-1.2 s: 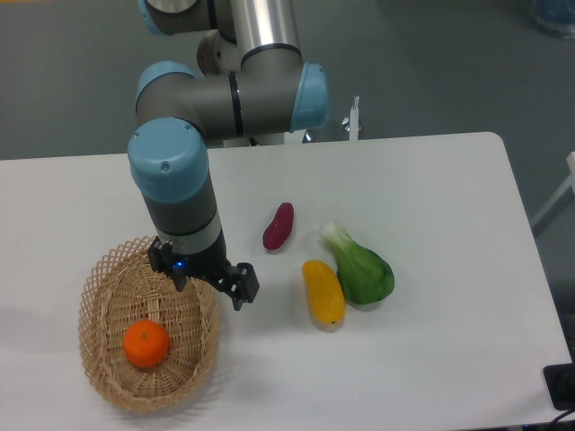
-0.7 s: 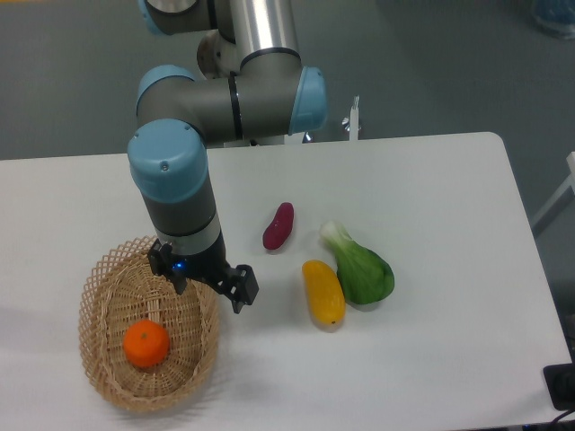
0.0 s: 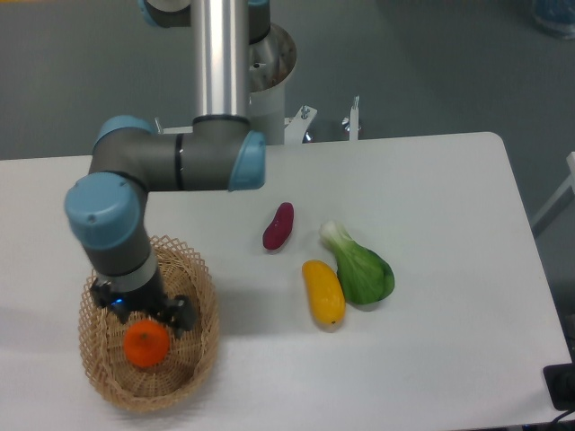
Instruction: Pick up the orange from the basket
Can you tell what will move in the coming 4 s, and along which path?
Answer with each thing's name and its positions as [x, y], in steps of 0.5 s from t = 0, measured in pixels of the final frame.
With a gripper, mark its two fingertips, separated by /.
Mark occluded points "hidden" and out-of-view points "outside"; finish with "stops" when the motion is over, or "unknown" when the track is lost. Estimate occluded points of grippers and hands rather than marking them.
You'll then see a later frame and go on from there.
orange: [146, 343] [146, 343] [146, 343] [145, 343] [144, 344] [146, 347] [163, 344] [204, 329] [244, 315]
gripper: [182, 333]/[131, 320] [157, 344]/[111, 327] [161, 349]/[116, 332] [163, 352]/[118, 335] [162, 351]/[127, 338] [159, 352]/[128, 340] [183, 353]/[148, 342] [238, 331]/[202, 317] [281, 317]/[246, 300]

